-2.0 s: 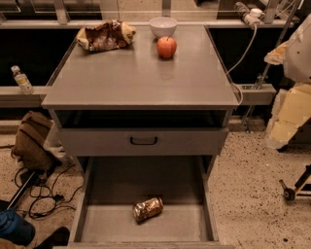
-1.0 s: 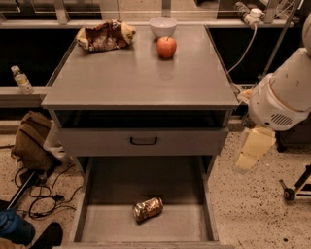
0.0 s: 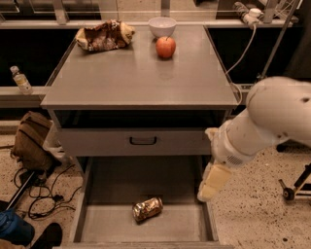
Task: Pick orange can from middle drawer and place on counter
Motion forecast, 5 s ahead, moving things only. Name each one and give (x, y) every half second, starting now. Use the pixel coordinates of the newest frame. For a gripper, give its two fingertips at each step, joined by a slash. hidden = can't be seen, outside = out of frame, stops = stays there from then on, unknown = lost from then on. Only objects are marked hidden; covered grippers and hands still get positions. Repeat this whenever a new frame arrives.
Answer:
robot gripper with tan fingers: (202, 198)/(207, 131) (199, 196)/(206, 129) (180, 203)/(185, 140) (157, 211)/(162, 152) (147, 216)/(153, 161) (139, 225)/(145, 174) (132, 236)/(139, 189) (133, 235)/(140, 188) (137, 233)/(147, 187) (139, 229)/(150, 184) (138, 226)/(147, 187)

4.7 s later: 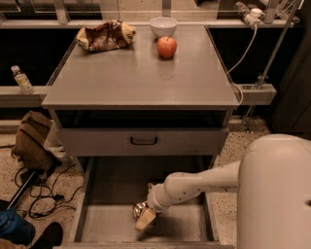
orange can: (148, 209) (146, 209) (144, 208) (143, 205) (141, 203) (132, 193) (130, 190) (122, 183) (110, 169) (101, 158) (93, 136)
robot gripper with tan fingers: (139, 229)/(149, 185) (138, 225)/(146, 188) (136, 221)/(143, 190) (134, 216)/(140, 191) (133, 211)/(137, 192) (124, 203)/(129, 181) (122, 199)/(126, 177) (114, 193)/(119, 168) (102, 180)/(106, 152) (93, 170)/(97, 140) (86, 149)/(88, 116)

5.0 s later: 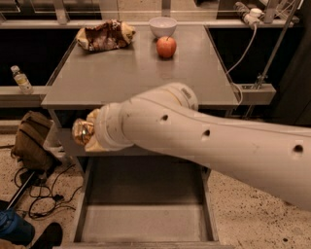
orange can: (93, 136) (102, 93) (111, 73) (118, 66) (118, 60) (123, 66) (129, 73) (132, 77) (132, 79) stops
robot gripper with tan fingers: (86, 149)/(88, 116) (93, 107)/(96, 74) (100, 88)/(105, 55) (106, 80)/(112, 49) (105, 73)/(112, 43) (111, 78)/(118, 50) (117, 82)/(124, 58) (121, 86)/(128, 63) (121, 88)/(129, 65) (121, 89)/(129, 67) (121, 91)/(130, 66)

